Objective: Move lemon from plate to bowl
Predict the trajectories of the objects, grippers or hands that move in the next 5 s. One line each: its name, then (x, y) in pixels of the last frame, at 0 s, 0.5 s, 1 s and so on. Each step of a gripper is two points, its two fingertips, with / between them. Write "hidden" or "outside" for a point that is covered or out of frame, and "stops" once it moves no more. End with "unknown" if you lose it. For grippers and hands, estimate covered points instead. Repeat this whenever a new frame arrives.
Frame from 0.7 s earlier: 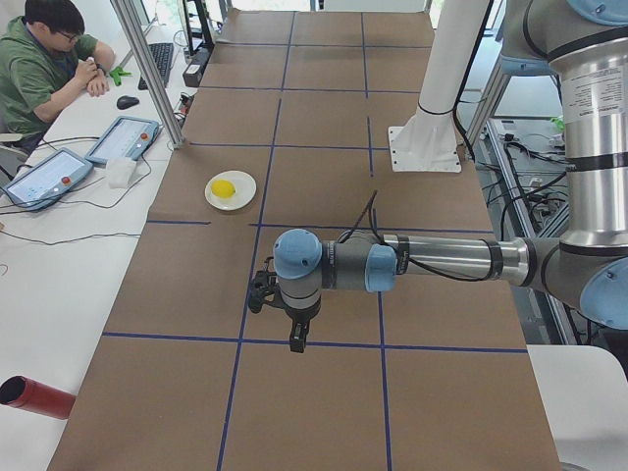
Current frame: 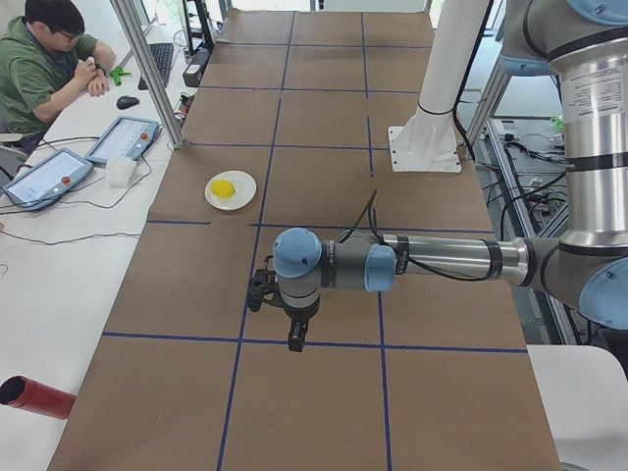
yellow lemon: (223, 188) (223, 188) (223, 188) (223, 188) (223, 188) (223, 188) (223, 188) (222, 188) (215, 183) (235, 196) (264, 216)
black robot gripper: (295, 350)/(298, 337) (255, 301)/(259, 292) (214, 252)/(220, 247) (198, 220)/(205, 216) (206, 204)/(211, 198) (212, 194)/(217, 186) (215, 195)/(219, 186) (216, 196)/(221, 185) (208, 190)/(213, 179) (230, 204)/(234, 193) (262, 226)/(265, 212)

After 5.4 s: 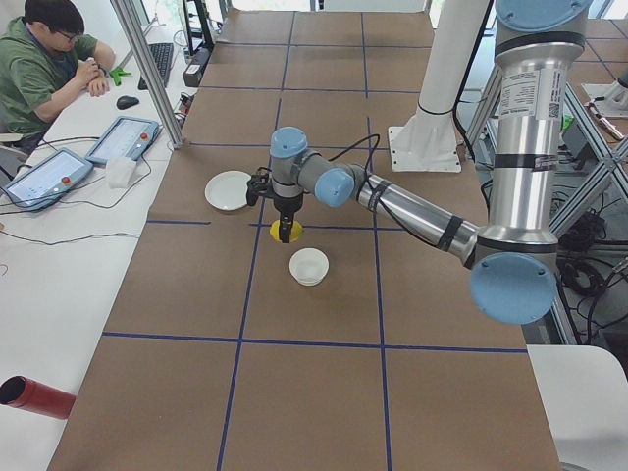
yellow lemon: (286, 231) (294, 241) (302, 251) (311, 262) (311, 265) (311, 265) (311, 265) (311, 265) hidden hidden hidden
black robot gripper: (285, 241)/(287, 227) (294, 252)/(296, 237) (303, 263)/(304, 247) (312, 274)/(312, 258) (311, 277)/(311, 258) (297, 285)/(299, 266) (280, 294)/(284, 275) (275, 319)/(279, 304) (276, 335)/(280, 322) (279, 338)/(283, 326) (281, 342)/(285, 329)

